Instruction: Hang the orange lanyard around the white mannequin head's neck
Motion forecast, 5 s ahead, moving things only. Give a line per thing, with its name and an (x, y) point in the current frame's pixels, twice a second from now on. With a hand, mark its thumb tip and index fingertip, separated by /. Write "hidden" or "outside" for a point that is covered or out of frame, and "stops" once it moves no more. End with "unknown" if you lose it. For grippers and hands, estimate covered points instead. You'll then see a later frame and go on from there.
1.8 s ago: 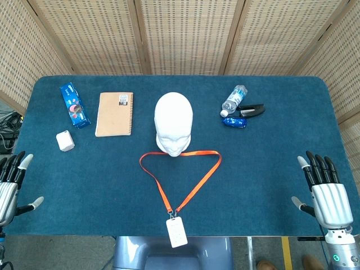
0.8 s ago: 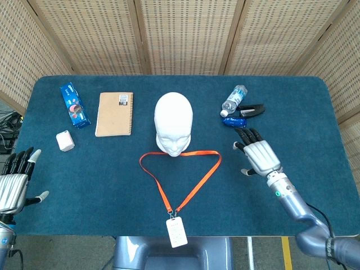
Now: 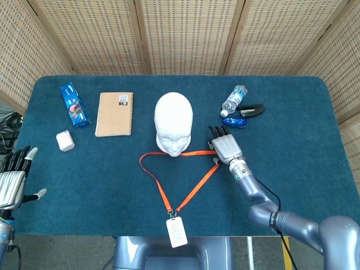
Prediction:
orange lanyard with white badge: (179, 194) (179, 194) (179, 195) (180, 195) (180, 195) (180, 195) (180, 195) (180, 196) (178, 199) (176, 198) (173, 161)
left robot hand: (46, 190)/(37, 148) (46, 190)/(37, 148) (51, 189)/(43, 148) (85, 173)/(85, 143) (122, 159)/(126, 142) (142, 156)/(145, 146) (148, 158)/(151, 151) (148, 157)/(149, 155) (139, 167)/(141, 163) (137, 161)/(139, 157) (131, 134)/(132, 130)
right robot hand: (214, 159)/(211, 148) (214, 155)/(212, 149) (214, 155)/(212, 151) (215, 156)/(213, 152) (216, 156)/(215, 152) (217, 157)/(215, 153) (217, 157)/(216, 153) (217, 156)/(216, 153) (218, 167)/(217, 163) (213, 166)/(210, 163) (213, 135)/(211, 132)

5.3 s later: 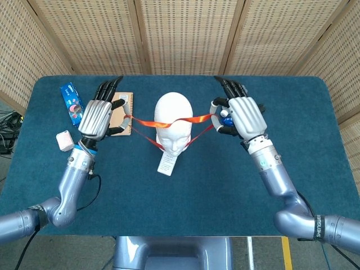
orange lanyard with white badge: (170, 140) (172, 128) (174, 138) (174, 142) (174, 142) (174, 142) (174, 142) (174, 142) (175, 142) (175, 152) (174, 162)
left robot hand: (128, 118)/(128, 114) (131, 104)/(131, 101) (137, 103)/(126, 59) (123, 109)/(115, 63) (107, 141)/(111, 104) (120, 176)/(138, 153) (142, 175)/(157, 160) (156, 175)/(168, 163) (156, 178)/(169, 167) (155, 187)/(168, 176) (155, 199)/(168, 189)
right robot hand: (213, 117)/(212, 113) (217, 99)/(217, 95) (214, 102)/(226, 57) (229, 110)/(238, 64) (262, 142)/(266, 98) (288, 179)/(294, 139) (293, 183)/(299, 144) stops

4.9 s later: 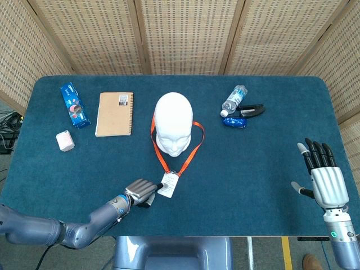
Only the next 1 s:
orange lanyard with white badge: (174, 159) (175, 173) (175, 176)
left robot hand: (154, 196)/(167, 186) (157, 212)/(171, 204) (150, 199)/(166, 185)

